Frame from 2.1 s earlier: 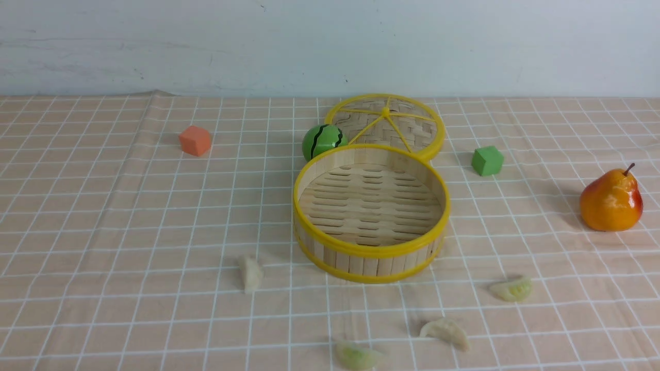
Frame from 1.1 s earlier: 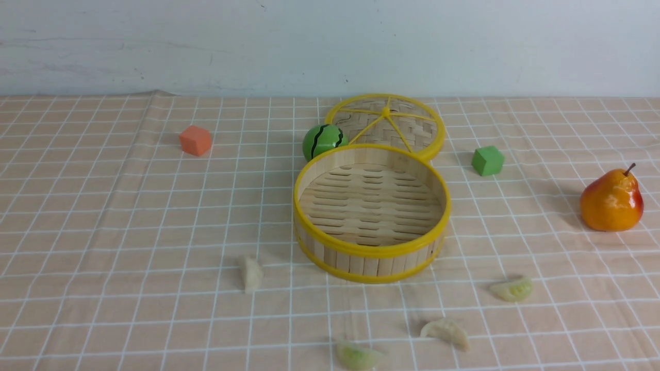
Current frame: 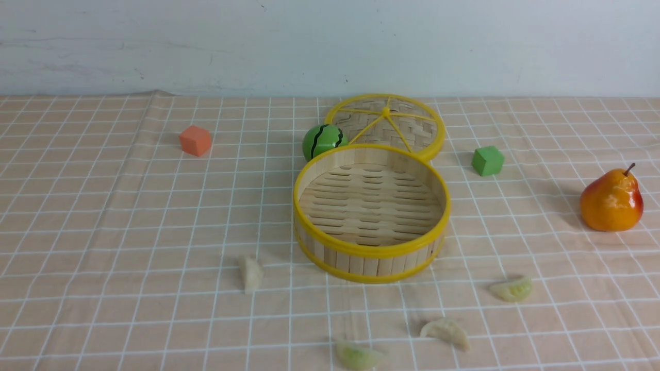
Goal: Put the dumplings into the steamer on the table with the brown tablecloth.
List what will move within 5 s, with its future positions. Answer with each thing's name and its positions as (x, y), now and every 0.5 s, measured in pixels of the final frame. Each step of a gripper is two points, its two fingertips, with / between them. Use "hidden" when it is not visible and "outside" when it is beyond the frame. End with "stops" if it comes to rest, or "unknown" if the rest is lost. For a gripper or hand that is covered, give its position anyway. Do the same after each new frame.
white dumpling: (250, 273) (250, 273) (250, 273) (250, 273) (250, 273) (250, 273) (251, 262) (309, 220) (376, 196) (377, 207) (377, 205)
robot's left gripper: outside outside outside outside (62, 320)/(62, 320) (206, 260)/(250, 258) (242, 278)/(262, 276) (318, 186)/(337, 187) (380, 194)/(397, 194) (358, 193)/(398, 196) (358, 196)/(399, 212)

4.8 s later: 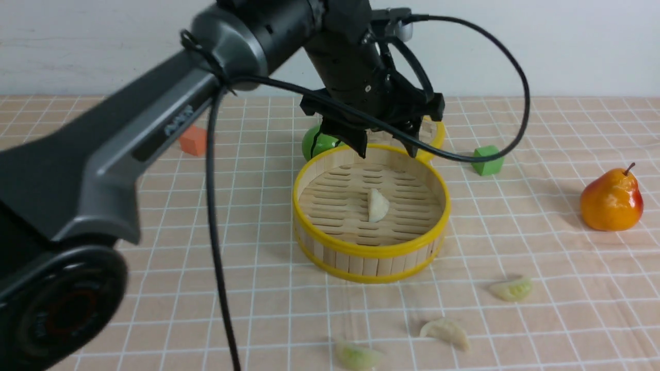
pale green dumpling: (358, 357) (358, 357) hidden hidden hidden (328, 177) (329, 198) (334, 194) stops
robot's left gripper: (368, 149)/(414, 152) (321, 293)/(340, 321) (341, 323)/(352, 354) (349, 343)/outside (366, 299)/(375, 313) (331, 178)/(346, 182) (328, 201)/(347, 204) (288, 122)/(323, 129) outside (72, 170)/(72, 170) (19, 290)/(19, 290)
robot's right gripper: outside outside outside outside outside outside outside (651, 284)/(652, 284) (551, 275)/(551, 274) (480, 314)/(495, 289) (434, 344)/(456, 304)

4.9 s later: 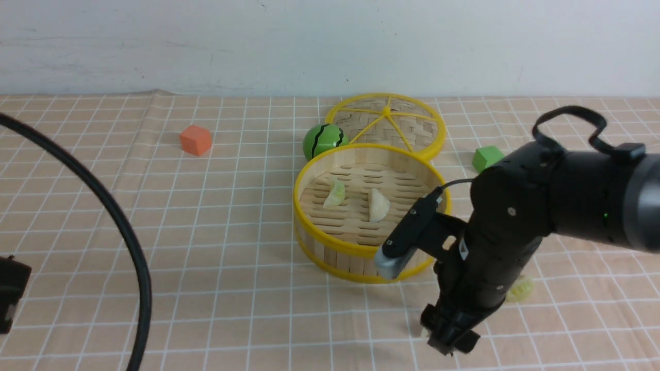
white dumpling: (445, 333) (443, 283) (377, 222) (354, 226) stops
pale green dumpling: (513, 290) (513, 290) (513, 290) (513, 290) (513, 290) (508, 282) (484, 241) (461, 201) (437, 173) (411, 192) (406, 196)
robot's left gripper: (16, 279)/(17, 279) (24, 292)/(24, 292) (29, 283)/(29, 283) (29, 283)/(29, 283) (27, 285)/(28, 285) (29, 286)/(31, 287) (30, 287)/(34, 288) (28, 281)/(32, 283) (28, 280)/(35, 282) (18, 297)/(26, 299) outside
robot's right gripper: (438, 345)/(463, 302) (440, 312)/(446, 299) (363, 183)/(374, 175) (343, 233)/(364, 218) (438, 169)/(479, 143) (524, 289)/(556, 259) (509, 307)/(521, 269) (516, 286)/(521, 272) (416, 166)/(429, 161) (393, 197)/(415, 189) (429, 83)/(456, 75)

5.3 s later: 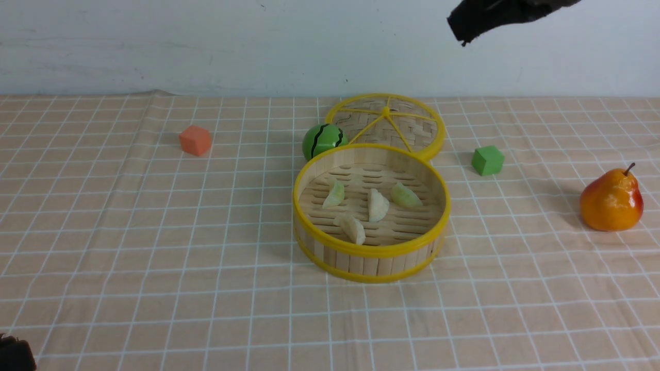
robot's left gripper: (23, 354)/(29, 357) outside outside outside outside outside outside outside outside outside outside
robot's right gripper: (457, 23)/(457, 22) (605, 60)/(606, 59) outside outside outside outside outside stops

